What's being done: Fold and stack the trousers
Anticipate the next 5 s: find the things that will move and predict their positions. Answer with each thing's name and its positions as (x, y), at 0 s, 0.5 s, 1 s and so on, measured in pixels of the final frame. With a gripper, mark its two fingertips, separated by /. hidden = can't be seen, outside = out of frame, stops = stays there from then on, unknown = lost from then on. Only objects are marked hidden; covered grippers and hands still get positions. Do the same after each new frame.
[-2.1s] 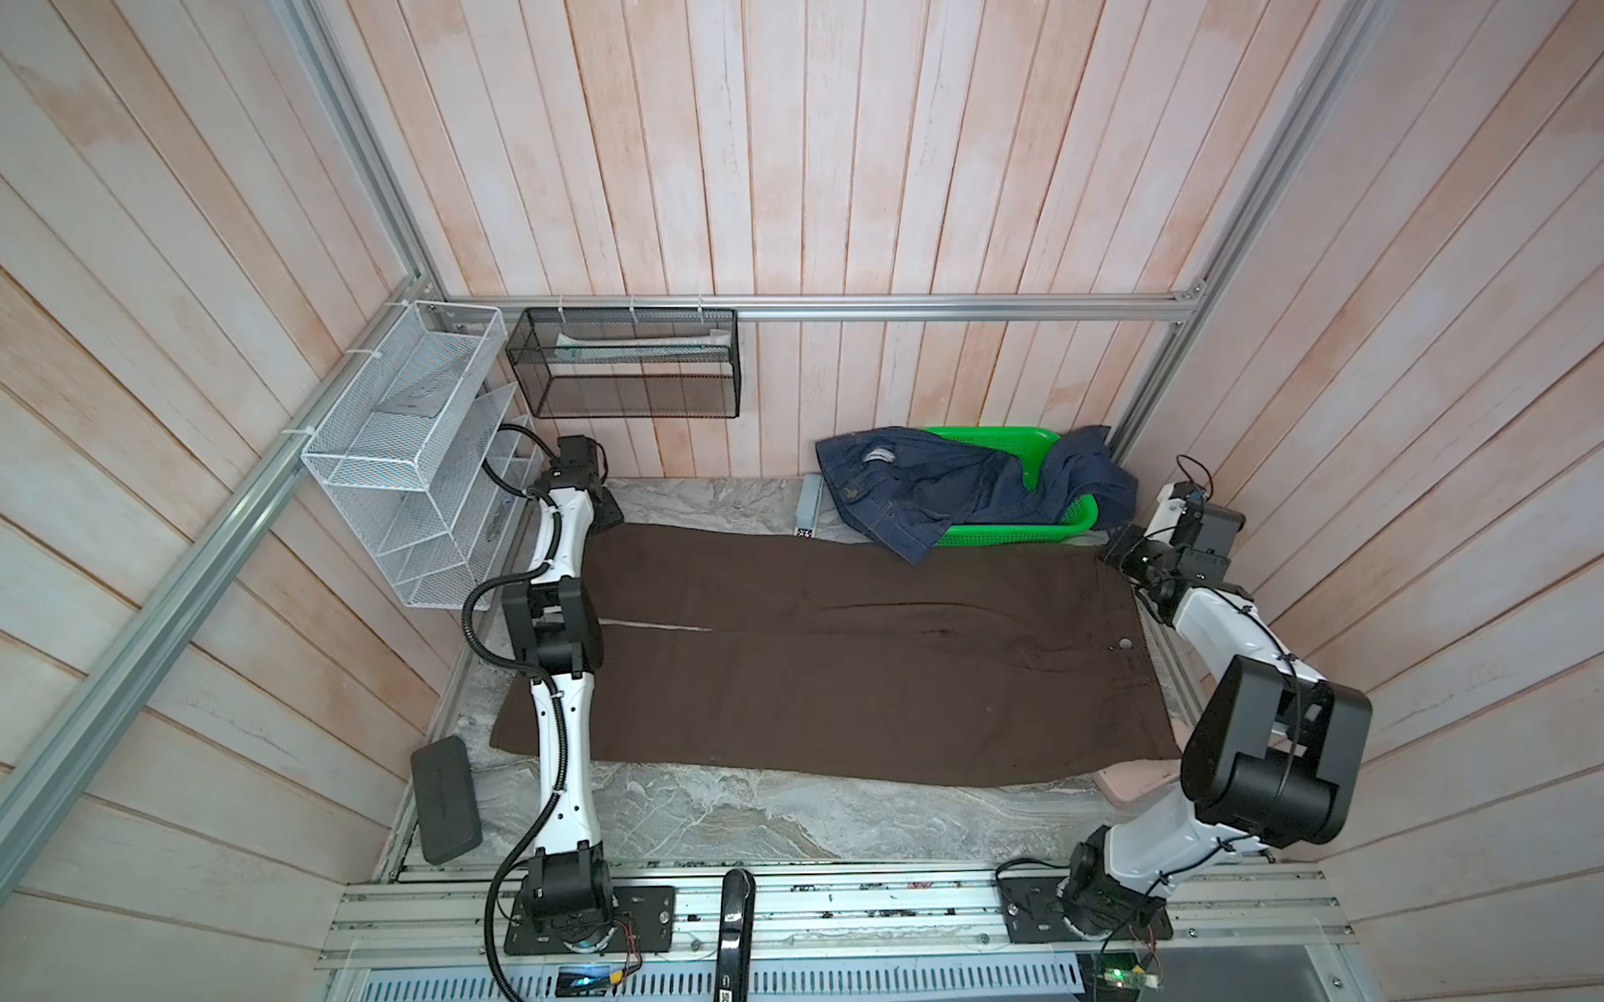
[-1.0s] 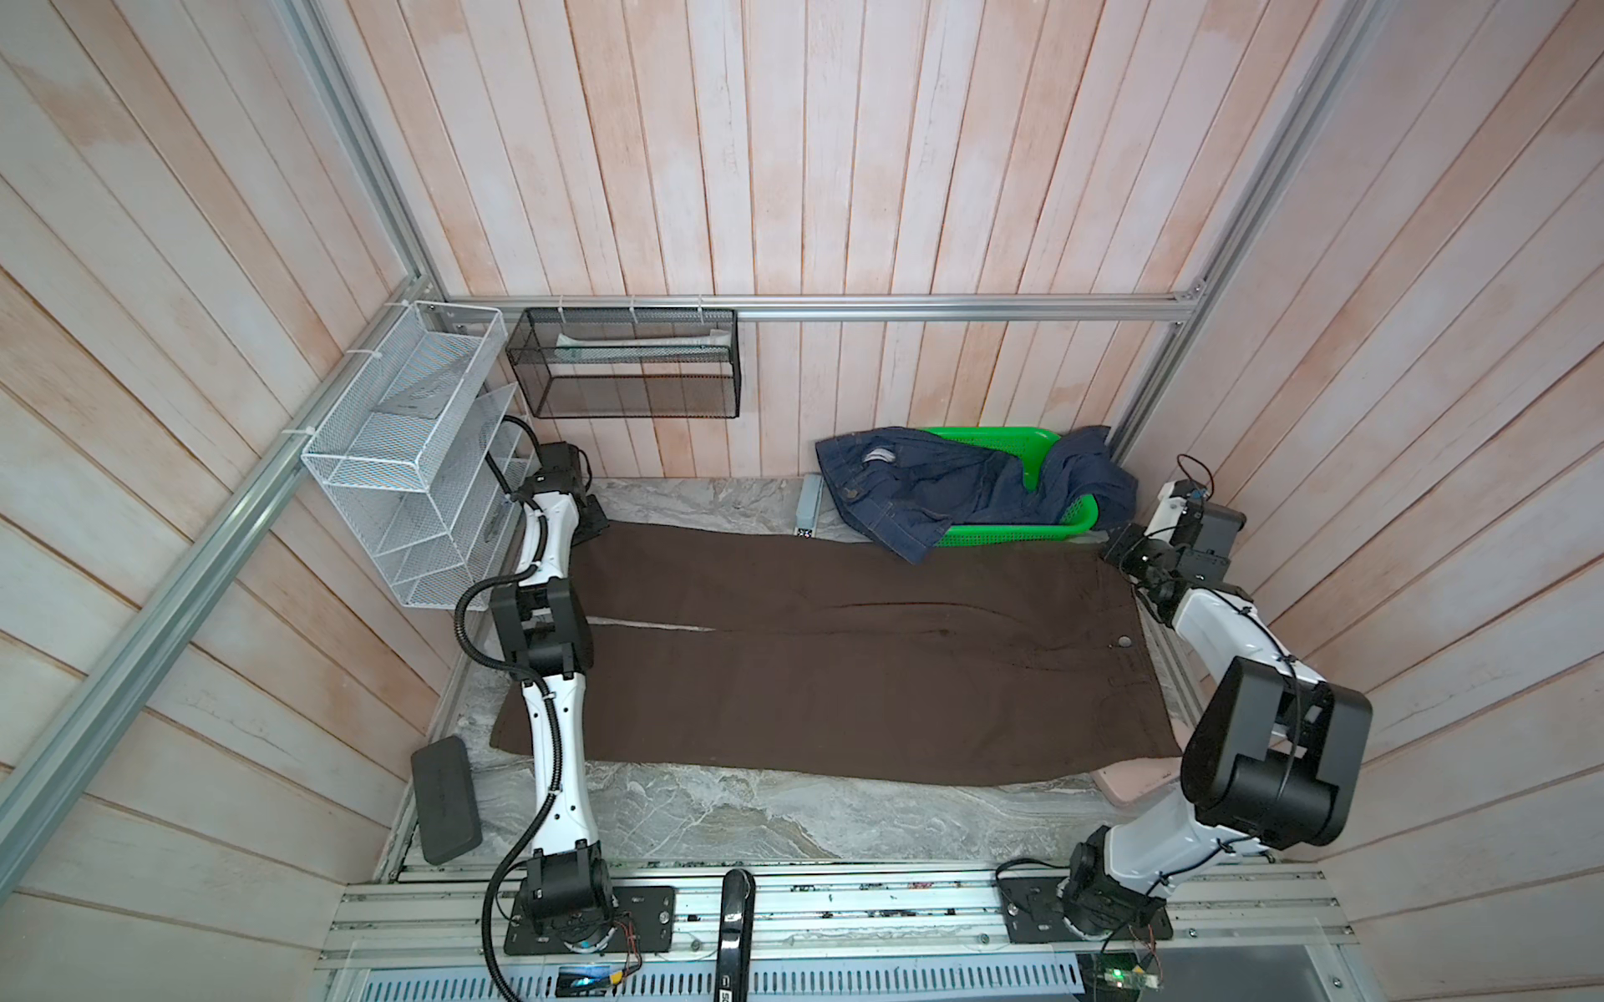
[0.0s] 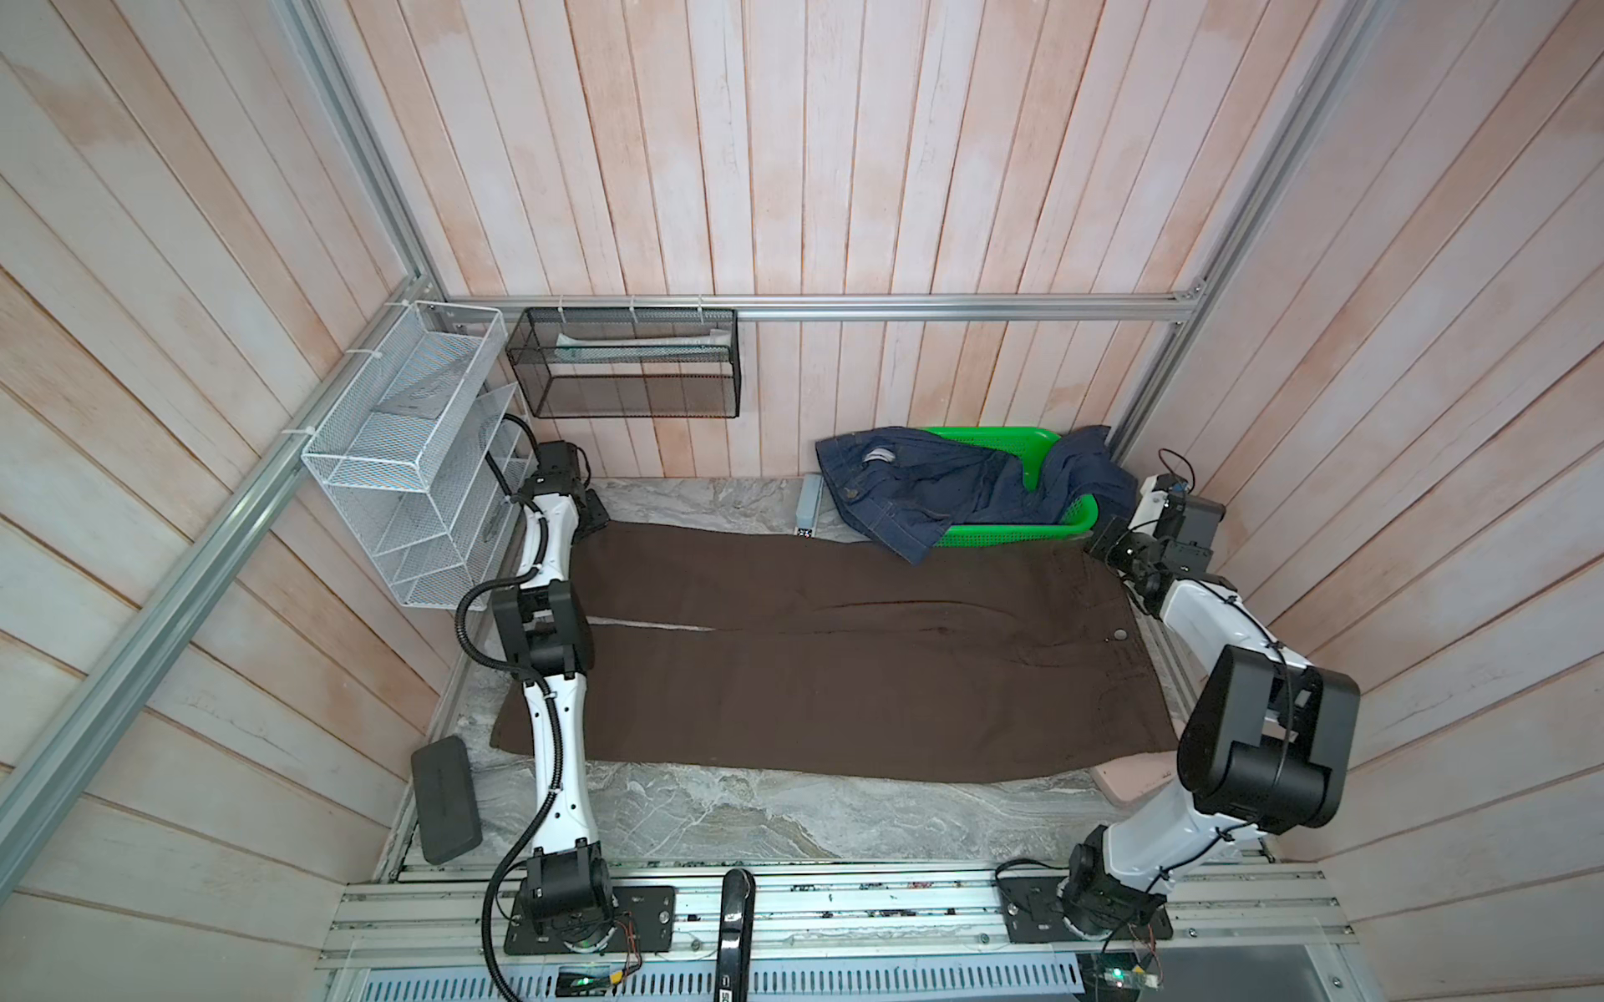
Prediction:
robot's left gripper: (576, 535)/(593, 525) (579, 550)/(592, 544) (601, 539)/(601, 539) (582, 491)/(582, 491) (561, 536)/(561, 536) (567, 599)/(567, 599) (536, 623)/(536, 623) (540, 602)/(540, 602) (558, 579)/(558, 579) (559, 584)/(559, 584) (568, 573)/(569, 573)
robot's right gripper: (1096, 528)/(1096, 528) (1097, 525)/(1097, 525) (1102, 523)/(1102, 523) (1135, 553)/(1135, 553) (1145, 579)/(1145, 579) (1138, 639)/(1138, 639) (1157, 662)/(1157, 662) (1164, 544)/(1164, 544) (1159, 479)/(1159, 479) (1182, 509)/(1182, 509) (1191, 470)/(1191, 470)

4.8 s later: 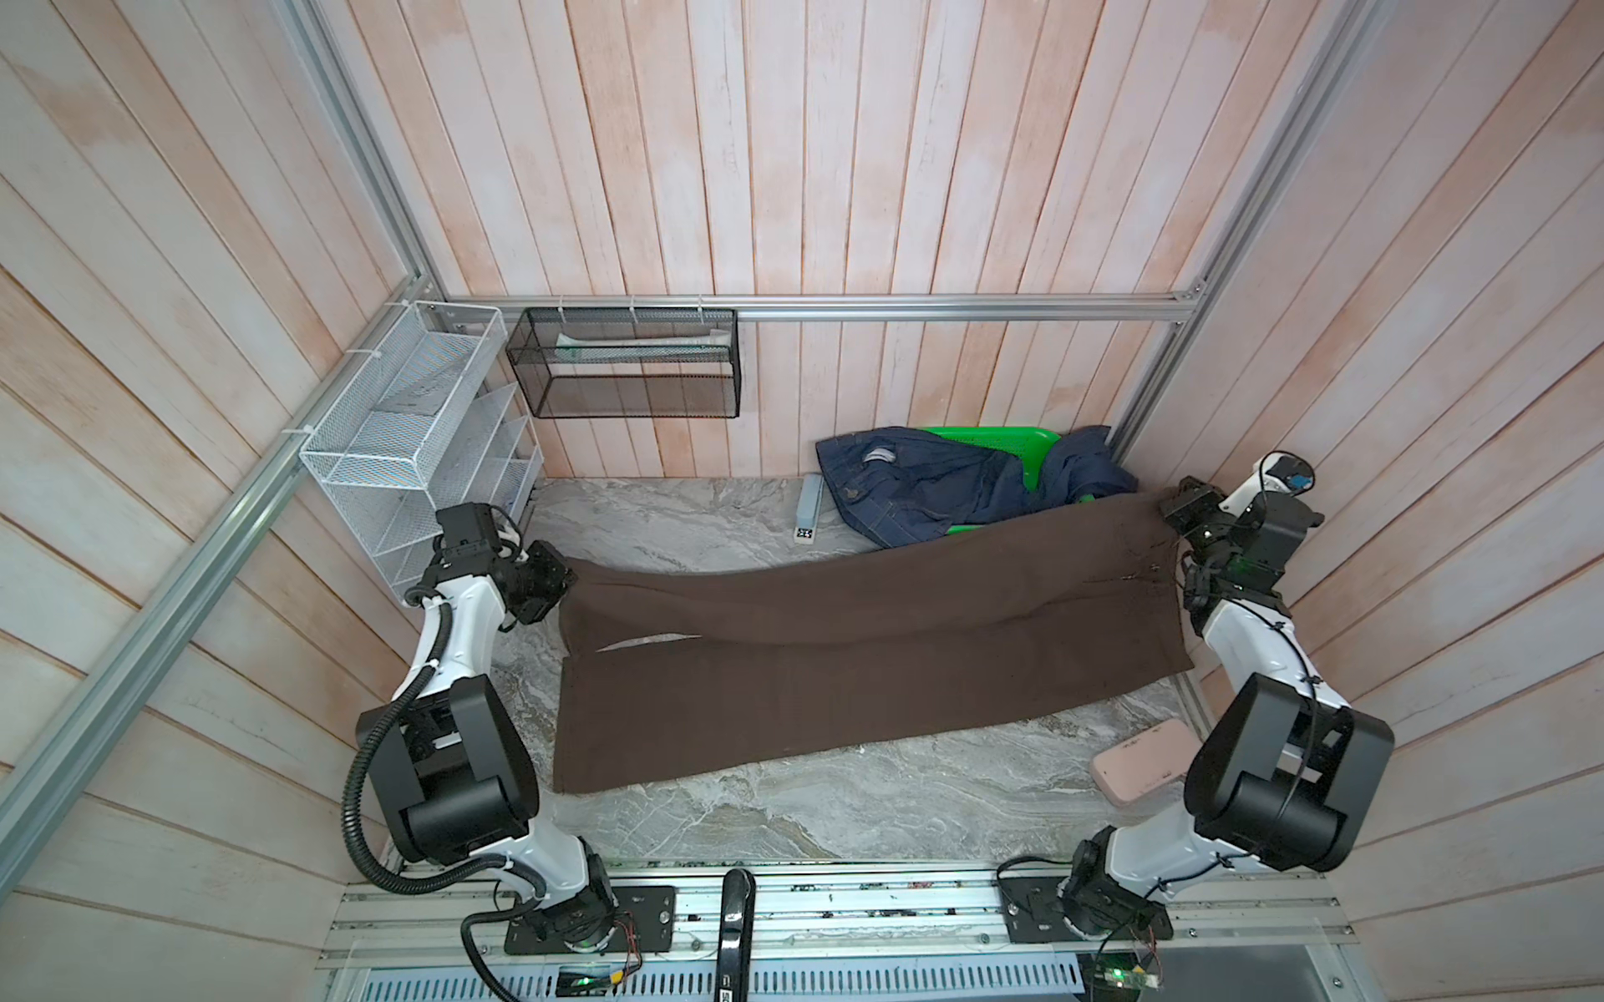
brown trousers: (870, 639) (857, 644) (823, 653) (812, 676) (821, 643) (817, 661) (811, 673) (815, 690) (819, 696) (837, 699) (842, 699)
robot's left gripper: (566, 575)/(566, 575) (555, 564)/(555, 564) (495, 582)/(495, 582) (519, 598)/(519, 598) (499, 535)/(499, 535) (522, 591)/(522, 591) (512, 622)/(512, 622) (504, 648)/(505, 648) (500, 670)/(500, 670) (493, 695)/(510, 670) (559, 673)/(575, 649)
robot's right gripper: (1185, 479)/(1186, 479) (1184, 520)/(1184, 520) (1181, 580)/(1181, 580) (1169, 575)/(1169, 575) (1144, 479)/(1144, 479) (1126, 552)/(1126, 552) (1148, 593)/(1148, 593) (1157, 618)/(1157, 618) (1170, 625)/(1170, 625) (1181, 631)/(1207, 644) (1190, 593)/(1207, 613)

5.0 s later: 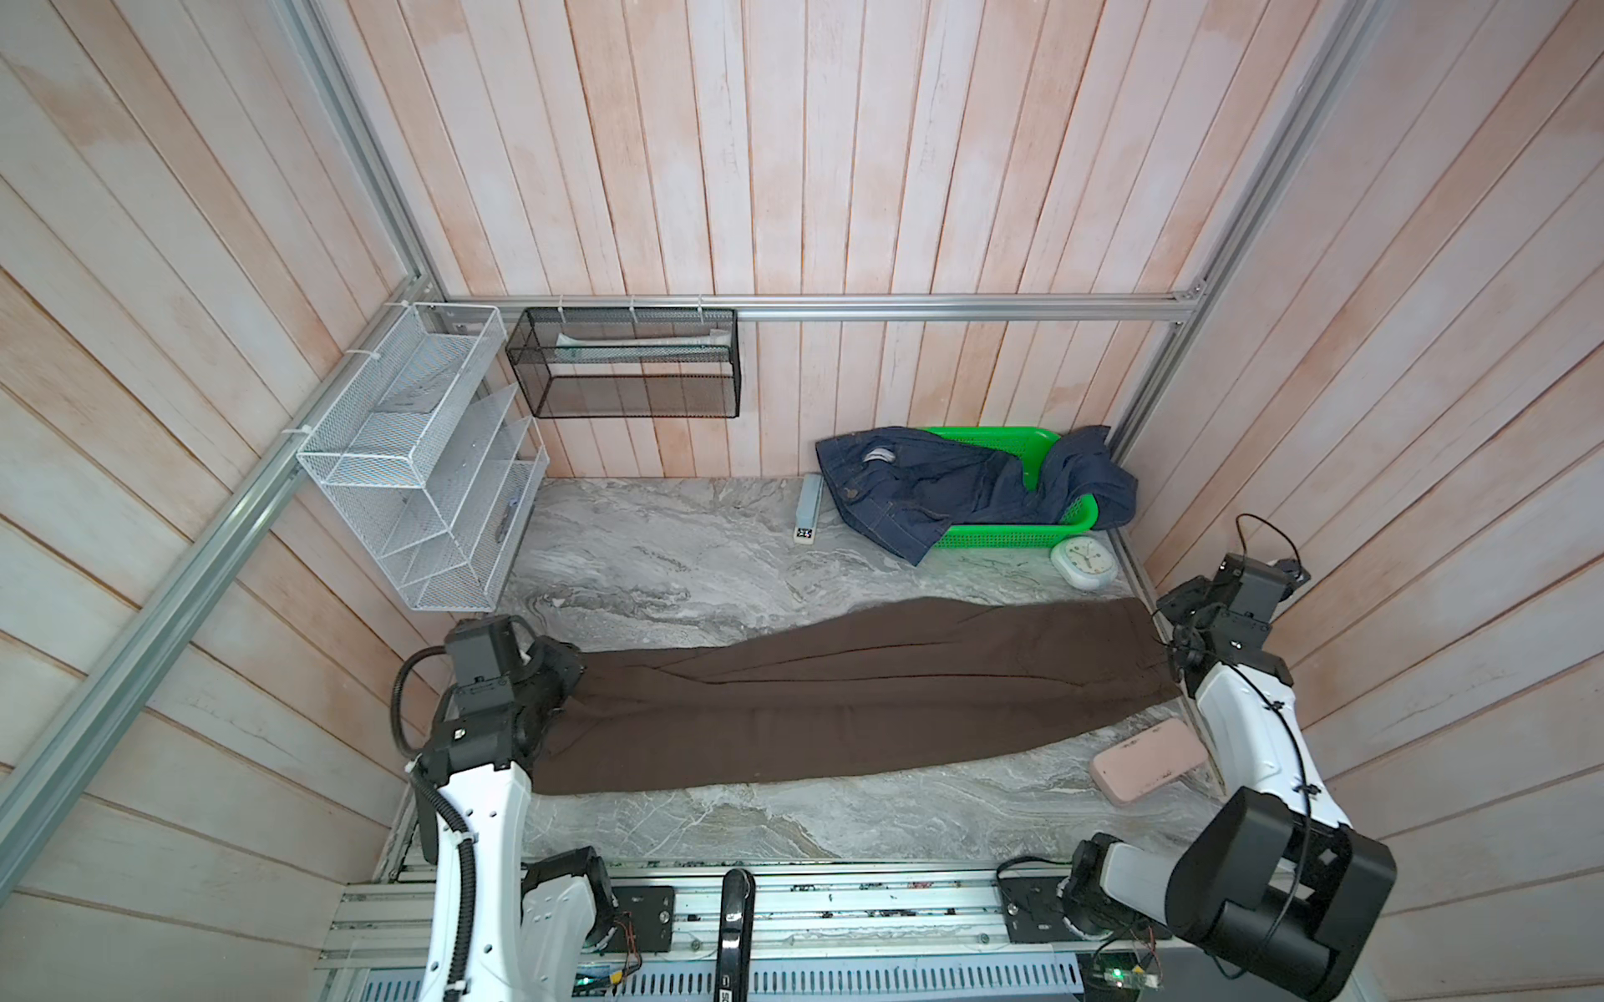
robot's left gripper: (559, 673)/(575, 649) (672, 703)/(697, 676) (681, 710)/(709, 672) (695, 696)/(710, 678) (692, 704)/(713, 679) (698, 696)/(720, 668) (700, 695)/(706, 689) (693, 689)/(696, 685) (690, 701)/(703, 687) (700, 689)/(700, 689) (693, 673)/(693, 673)
robot's right gripper: (1190, 593)/(1207, 613) (1036, 637)/(1051, 660) (1026, 672)/(1039, 698) (1025, 678)/(1037, 700) (1018, 680)/(1032, 706) (1007, 682)/(1021, 707) (1007, 680)/(1021, 707) (1005, 662)/(1024, 698) (1001, 669)/(1016, 699) (1007, 687)/(1007, 687) (1015, 684)/(1015, 684)

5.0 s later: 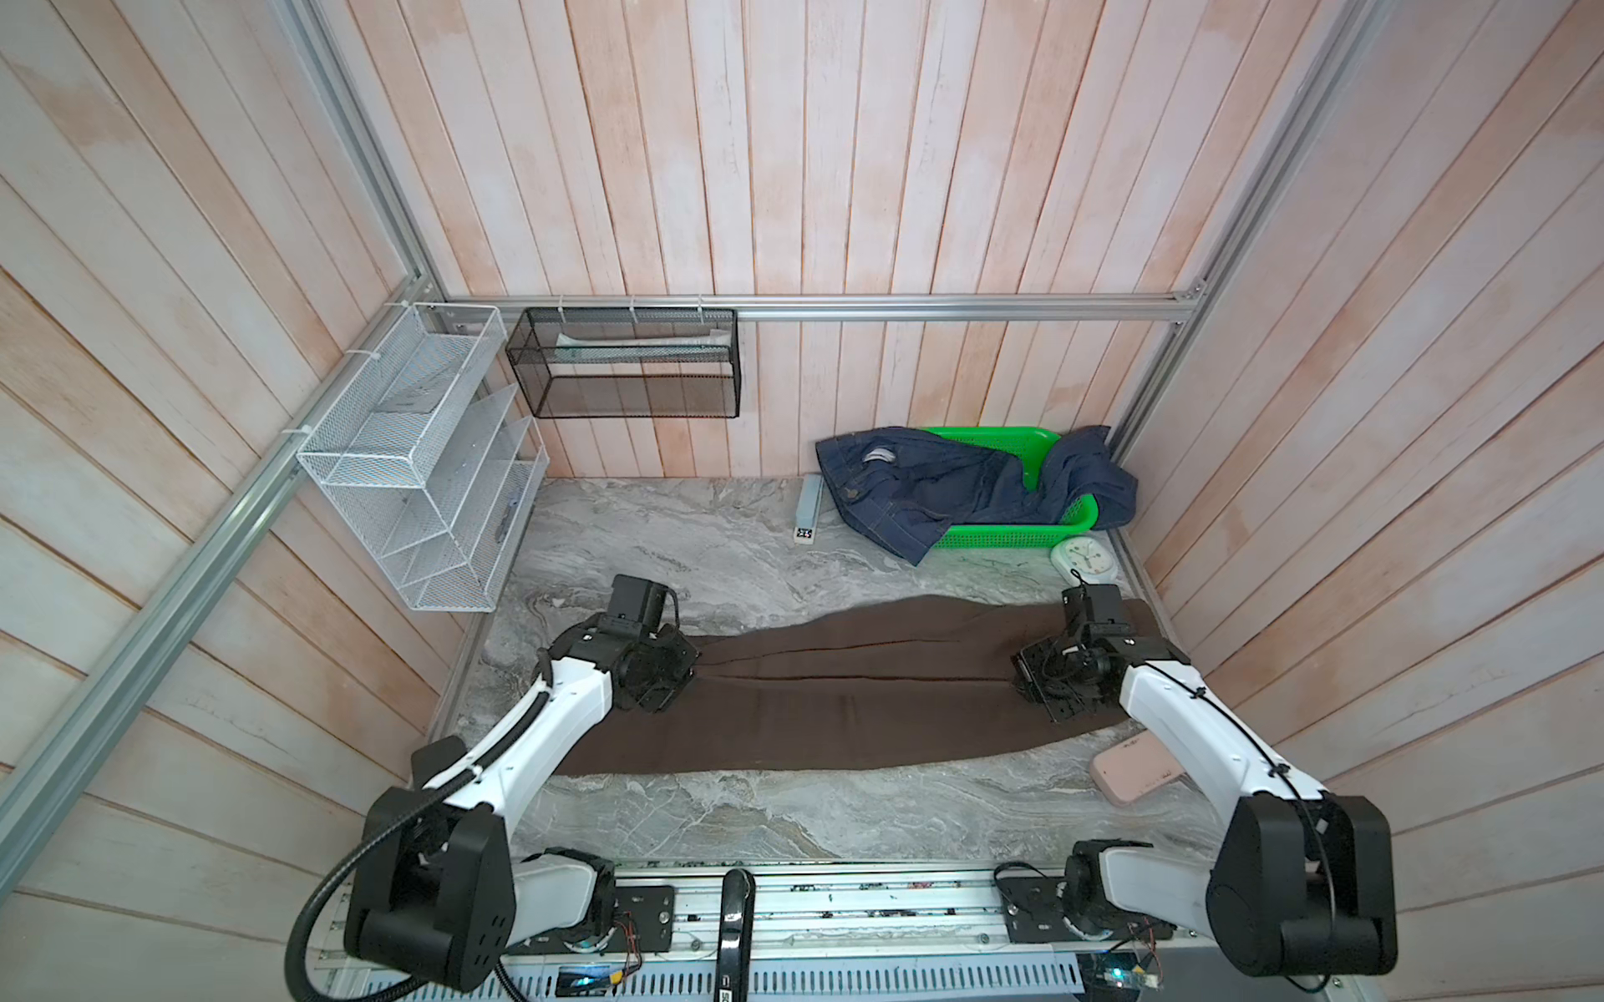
brown trousers: (847, 689) (847, 691) (857, 704) (857, 704) (857, 704) (877, 701) (896, 701) stops
robot's left gripper: (693, 673)/(693, 673) (680, 699)/(680, 699) (679, 763)/(679, 763) (665, 748)/(696, 713) (650, 715)/(678, 682) (607, 692)/(634, 657) (613, 669)/(637, 649) (618, 669)/(649, 654) (631, 649)/(631, 649) (632, 559)/(632, 559) (630, 556)/(630, 556)
robot's right gripper: (1015, 684)/(1015, 684) (1030, 686)/(1030, 686) (1030, 747)/(1030, 747) (1037, 680)/(1068, 715) (1045, 688)/(1061, 704) (1103, 683)/(1116, 703) (1053, 662)/(1072, 683) (974, 673)/(994, 688) (961, 671)/(980, 686) stops

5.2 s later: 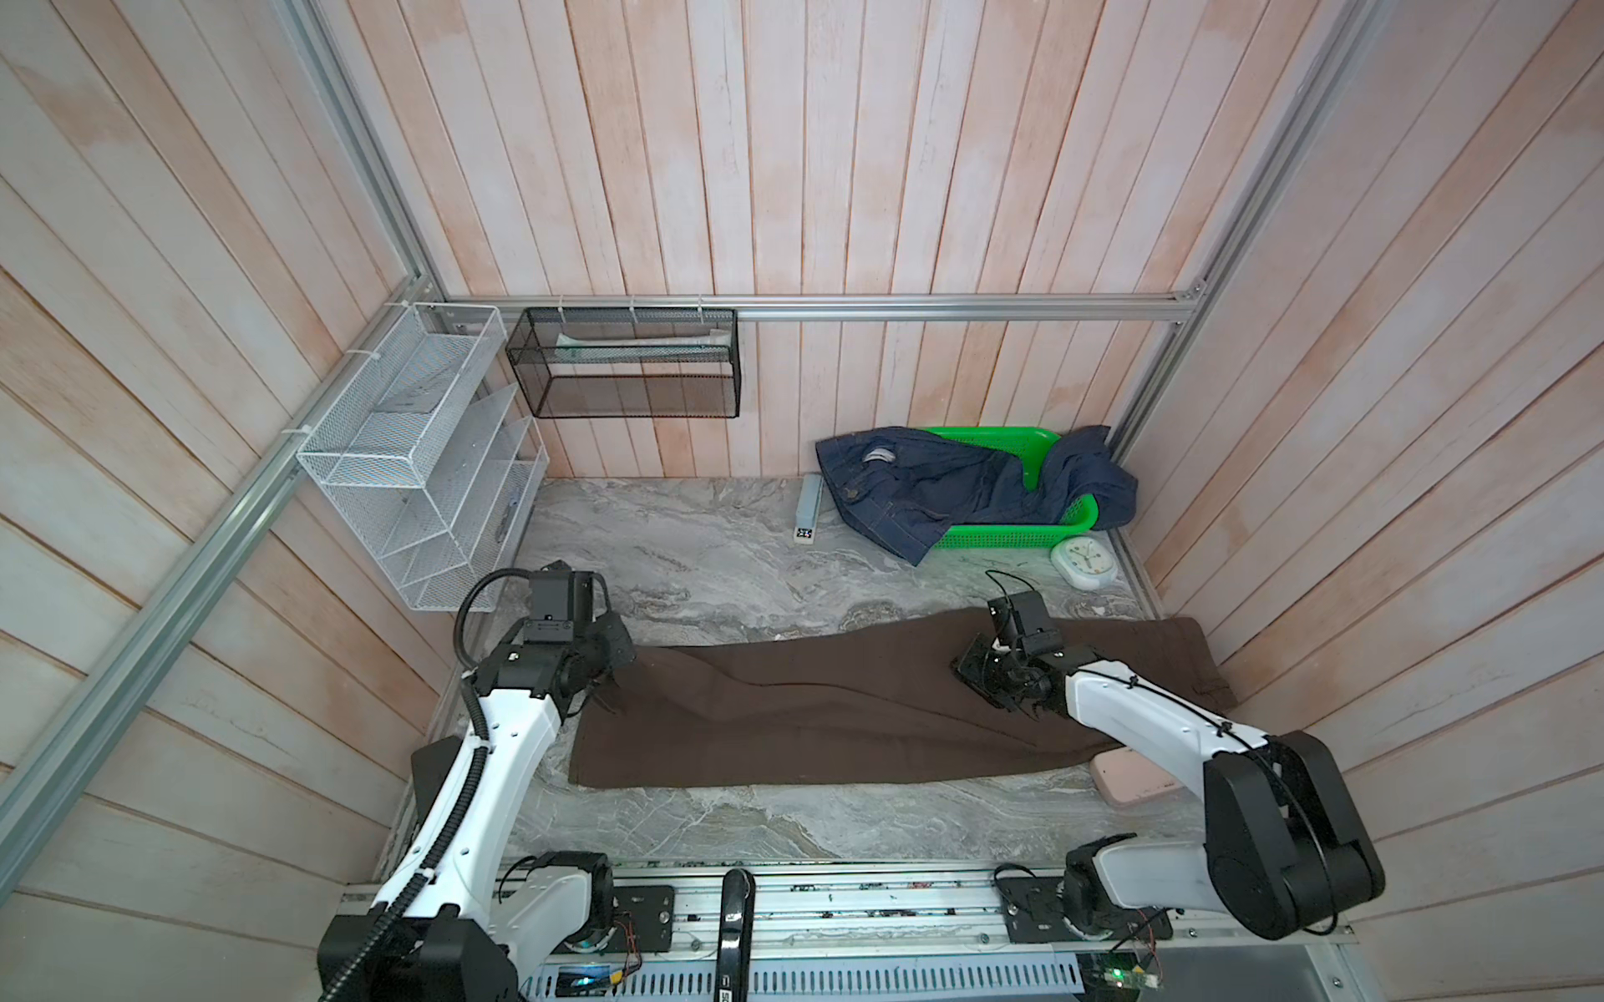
robot's left gripper: (609, 642)/(609, 641) (575, 672)/(575, 672) (550, 709)/(586, 677) (567, 703)/(603, 670) (592, 684)/(592, 684) (864, 674)/(865, 674) (857, 667)/(894, 677) (850, 690)/(886, 694) (856, 705)/(878, 707) (847, 699)/(848, 700) (639, 676)/(640, 675)
robot's right gripper: (952, 664)/(971, 678) (950, 664)/(968, 678) (952, 673)/(970, 686) (951, 672)/(970, 686) (952, 675)/(970, 689) (969, 666)/(987, 680) (1011, 647)/(1029, 664) (1021, 649)/(1040, 666) (1019, 654)/(1037, 671) (1014, 658)/(1032, 675) (987, 686)/(1005, 702)

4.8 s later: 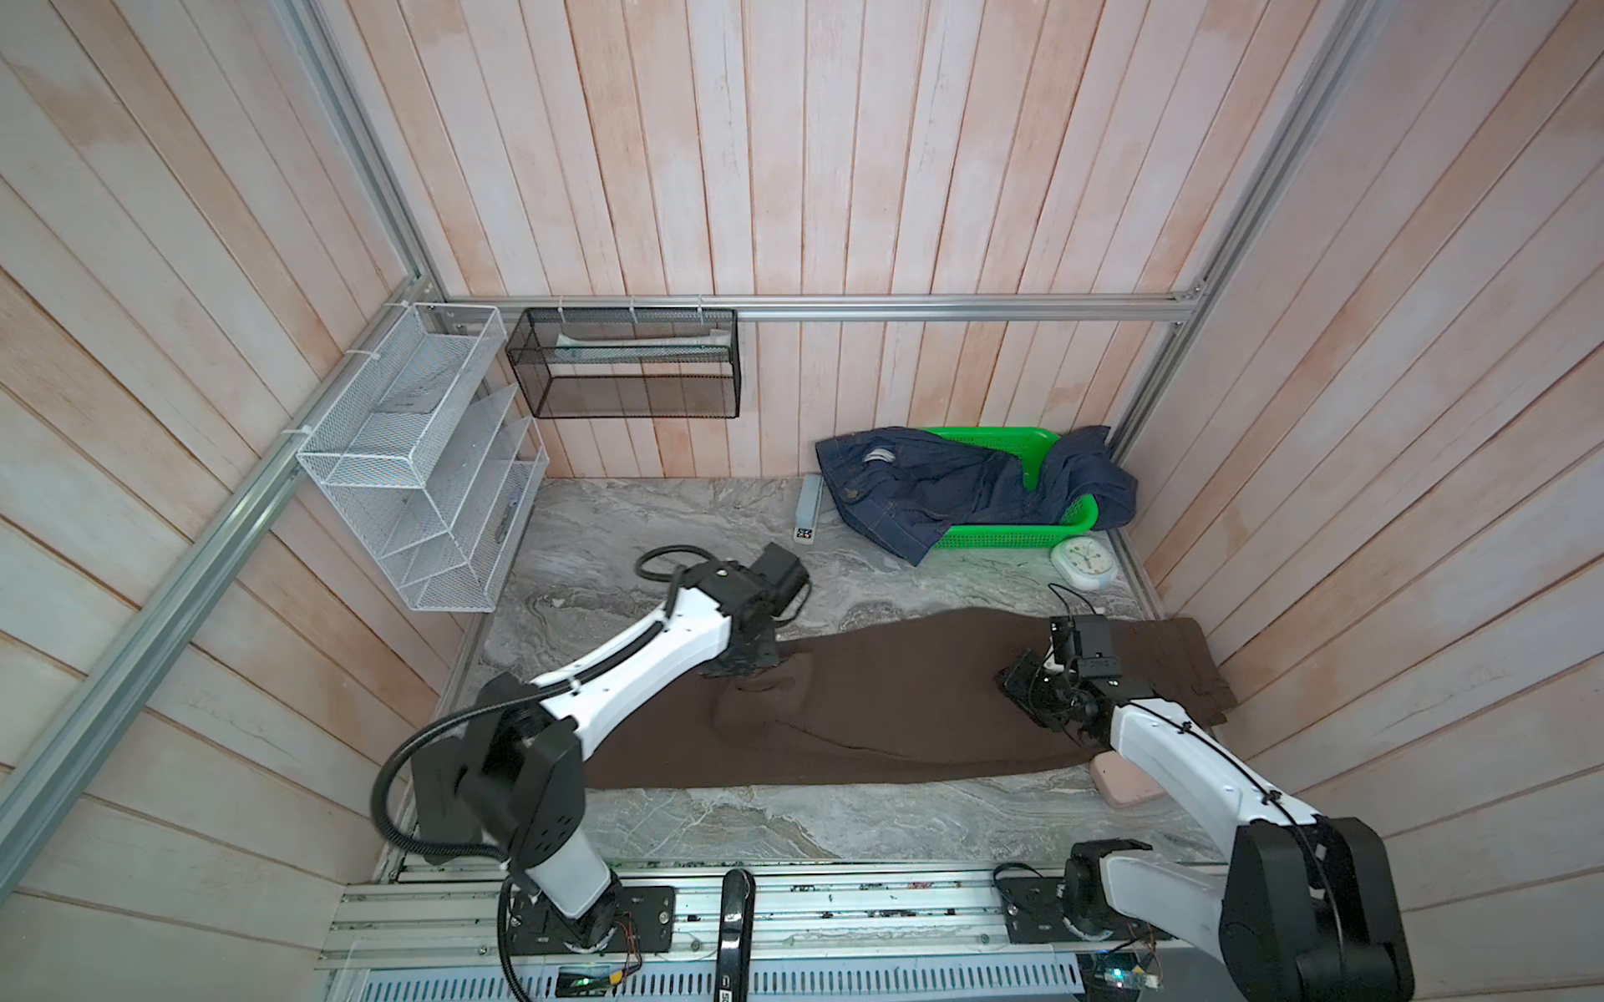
brown trousers: (900, 701) (898, 699) (895, 699) (895, 699) (884, 682) (867, 666) (859, 657) (864, 657) (872, 661) stops
robot's left gripper: (734, 662)/(735, 662) (591, 692)/(592, 692) (557, 680)/(594, 675) (630, 695)/(661, 685) (627, 681)/(650, 674) (592, 634)/(629, 622) (545, 653)/(583, 638) (541, 658)/(579, 645) (560, 658)/(595, 645) (569, 655)/(594, 646) (601, 650)/(607, 648)
robot's right gripper: (998, 676)/(1015, 693) (988, 687)/(1007, 703) (987, 683)/(1006, 699) (977, 680)/(996, 695) (973, 674)/(993, 689) (950, 664)/(969, 677) (944, 641)/(960, 651) (961, 655)/(980, 666) stops

